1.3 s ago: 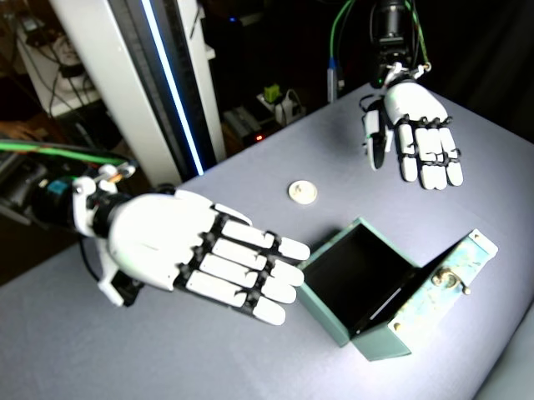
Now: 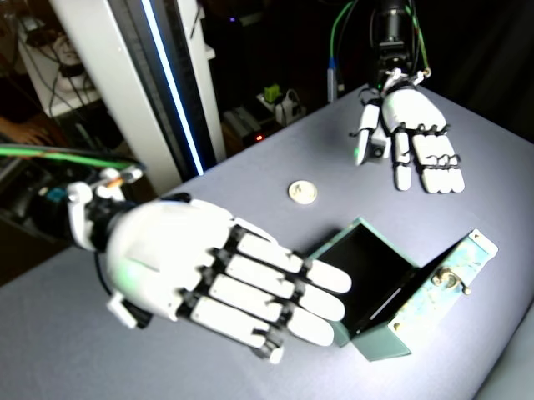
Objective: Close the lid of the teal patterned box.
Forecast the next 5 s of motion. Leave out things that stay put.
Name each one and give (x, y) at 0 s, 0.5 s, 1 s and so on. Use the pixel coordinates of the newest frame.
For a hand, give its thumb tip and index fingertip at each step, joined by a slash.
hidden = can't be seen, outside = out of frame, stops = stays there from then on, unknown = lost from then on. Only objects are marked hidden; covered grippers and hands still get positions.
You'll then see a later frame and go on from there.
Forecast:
teal patterned box lid: (423, 297) (423, 297) (423, 297) (423, 297) (419, 291) (401, 280) (382, 273) (374, 270) (370, 270) (366, 270) (362, 269)
left robot hand: (275, 244)/(349, 285) (317, 255)/(414, 296) (350, 264)/(454, 319) (374, 273)/(478, 345) (370, 274)/(448, 337) (357, 258)/(429, 312) (334, 237)/(397, 280) (310, 226)/(365, 265) (296, 223)/(341, 266) (274, 212)/(317, 256) (255, 202)/(296, 246)
right robot hand: (358, 163)/(403, 188) (348, 180)/(388, 212) (347, 192)/(386, 227) (347, 202)/(386, 238) (348, 202)/(386, 238) (344, 196)/(382, 230) (338, 188)/(377, 221) (334, 184)/(374, 217) (332, 181)/(365, 212) (332, 170)/(356, 196) (333, 159)/(349, 181)

